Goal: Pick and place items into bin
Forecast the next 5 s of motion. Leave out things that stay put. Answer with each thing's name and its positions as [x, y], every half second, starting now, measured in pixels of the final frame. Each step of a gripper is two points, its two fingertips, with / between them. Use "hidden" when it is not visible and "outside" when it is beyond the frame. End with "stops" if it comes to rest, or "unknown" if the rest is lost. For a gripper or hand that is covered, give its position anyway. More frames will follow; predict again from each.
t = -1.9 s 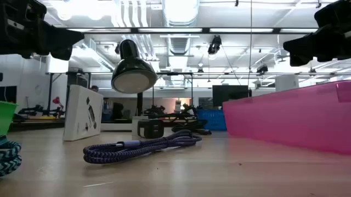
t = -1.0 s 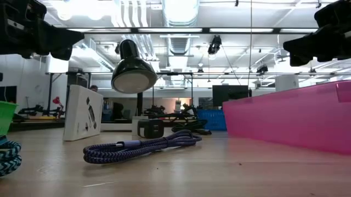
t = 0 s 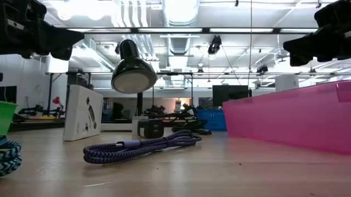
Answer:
robot's left gripper: [83, 43]/[83, 43] [83, 43]/[83, 43] [83, 43]/[83, 43] [83, 43]/[83, 43] [83, 43]/[83, 43] [83, 43]/[83, 43] [83, 43]/[83, 43] [83, 43]/[83, 43] [83, 43]/[83, 43] [83, 43]/[83, 43] [85, 36]/[85, 36]

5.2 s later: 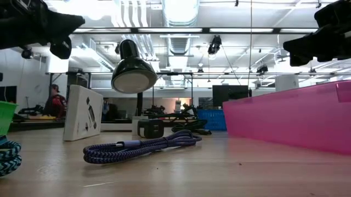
robot's left gripper: [85, 26]/[85, 26] [85, 24]/[85, 24] [85, 24]/[85, 24] [81, 2]/[81, 2] [83, 0]/[83, 0] [100, 5]/outside [106, 12]/[103, 5] [109, 23]/[106, 17] stops
robot's right gripper: [283, 46]/[283, 46] [283, 47]/[283, 47] [282, 40]/[282, 40] [284, 14]/[284, 14] [279, 15]/[277, 16] [269, 12]/[265, 19] outside/[252, 3] [233, 5]/[231, 11] [217, 8]/[215, 12] [200, 29]/[198, 29] [192, 56]/[189, 55]

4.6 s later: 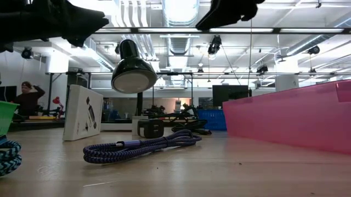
robot's right gripper: [196, 31]/[194, 31] [191, 61]/[187, 60] [191, 75]/[186, 75] [192, 100]/[187, 98] [192, 108]/[187, 107] [195, 129]/[189, 126] [196, 128]/[191, 126] [197, 129]/[192, 127] stops

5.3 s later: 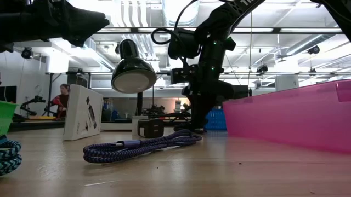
coiled black cable: [191, 126] [189, 115] [188, 104] [188, 98] [189, 88] [191, 79] [193, 70] [199, 58] [210, 52] [224, 55] [234, 55]
robot's right gripper: [194, 126]/[194, 126] [191, 113]/[191, 113] [190, 101]/[190, 101] [190, 94]/[190, 94] [191, 84]/[191, 84] [193, 73]/[193, 73] [195, 65]/[195, 65] [201, 50]/[201, 50] [213, 43]/[213, 43] [227, 48]/[227, 48] [237, 48]/[237, 48]

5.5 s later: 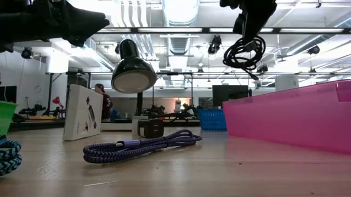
coiled black cable: [245, 55] [258, 62] [272, 69] [276, 79] [276, 91] [272, 98] [274, 102] [277, 112] [275, 118] [275, 127] [275, 129]
robot's right gripper: [247, 44]/[247, 44] [260, 41]/[260, 41] [273, 57]/[273, 57] [261, 70]/[261, 70] [267, 87]/[267, 87] [262, 94]/[262, 94] [266, 98]/[266, 98] [268, 103]/[268, 103] [267, 103]/[267, 103] [264, 100]/[266, 101] [248, 80]/[250, 83]

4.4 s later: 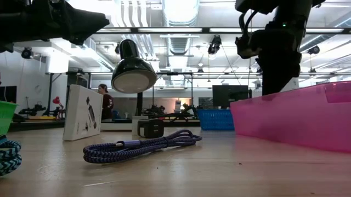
robot's left gripper: [108, 21]/[106, 17] [108, 21]/[106, 17] [108, 21]/[106, 17] [108, 22]/[106, 17] [108, 22]/[106, 17] [108, 20]/[106, 16] [108, 21]/[106, 16] [108, 21]/[106, 16] [109, 26]/[108, 22] [111, 29]/[110, 26] [111, 31]/[111, 28]
robot's right gripper: [265, 101]/[267, 102] [251, 85]/[253, 87] [265, 61]/[261, 69] outside/[281, 21] outside outside outside outside outside outside outside

